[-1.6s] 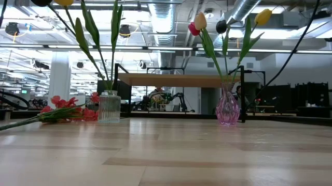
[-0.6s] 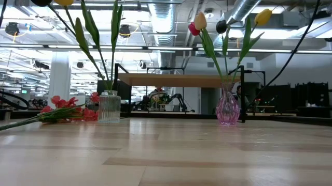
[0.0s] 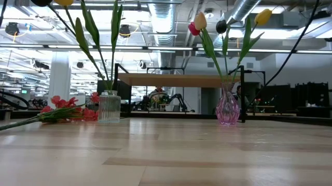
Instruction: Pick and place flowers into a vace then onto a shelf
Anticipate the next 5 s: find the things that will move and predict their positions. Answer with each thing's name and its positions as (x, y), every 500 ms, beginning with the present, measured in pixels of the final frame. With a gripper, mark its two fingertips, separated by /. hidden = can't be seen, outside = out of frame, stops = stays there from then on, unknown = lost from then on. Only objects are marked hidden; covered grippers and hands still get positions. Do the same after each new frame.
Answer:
red flower bunch: hidden hidden hidden hidden hidden hidden hidden hidden hidden (238, 10) (228, 14)

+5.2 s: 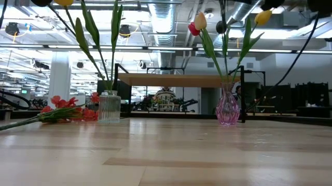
red flower bunch: (224, 15) (227, 26) (226, 29) (225, 30) (224, 31) (223, 32) (224, 33) (224, 35) (230, 36) (232, 37) (237, 38)
robot's right gripper: outside (221, 15)/(221, 15) (221, 22)/(221, 22) (221, 22)/(221, 22) (220, 24)/(220, 24) (219, 27)/(219, 27) (219, 29)/(220, 29) (219, 25)/(226, 27) (220, 14)/(233, 18) (224, 16)/(237, 18) (234, 11)/(246, 12)

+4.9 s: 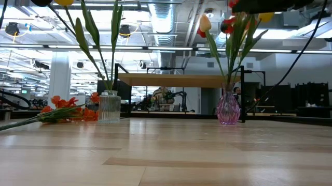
robot's right gripper: (234, 11)/(246, 12) (240, 5)/(250, 6) outside outside outside outside (172, 25)/(182, 37) (160, 72)/(161, 73) (163, 75)/(163, 75) (137, 99)/(137, 99) (140, 100)/(140, 100)

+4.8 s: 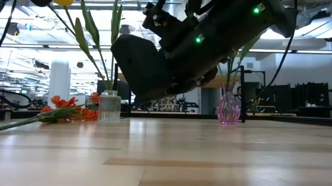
robot's right gripper: (139, 99)/(139, 99) (146, 104)/(146, 104) (145, 99)/(145, 99) (120, 104)/(120, 104) (119, 103)/(119, 103) (107, 100)/(107, 100) (110, 101)/(110, 101) (109, 100)/(109, 100) (109, 100)/(109, 100) (105, 97)/(105, 97) (110, 97)/(110, 97)

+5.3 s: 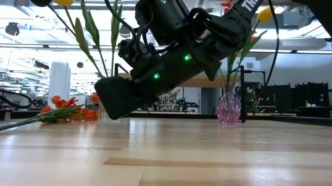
robot's right gripper: (118, 103)/(118, 103) (144, 81)/(144, 81) (205, 49)/(205, 49) (238, 84)/(238, 84) (271, 108)/(271, 108) (269, 99)/(269, 99) (250, 93)/(255, 93) (235, 94)/(246, 93) (234, 94)/(243, 93) (235, 95)/(243, 92) (239, 97)/(246, 92)

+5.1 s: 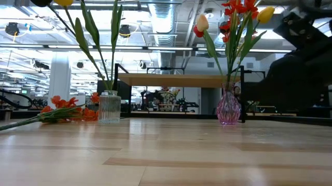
robot's left gripper: outside outside/(10, 107) outside/(2, 128) outside/(2, 135) outside outside outside outside outside outside outside
robot's right gripper: (241, 96)/(247, 92) (255, 95)/(258, 91) (259, 97)/(261, 93) (259, 97)/(261, 93) (259, 97)/(261, 93) (259, 97)/(261, 93) (259, 97)/(262, 93) (259, 97)/(261, 93) (260, 99)/(262, 95) stops

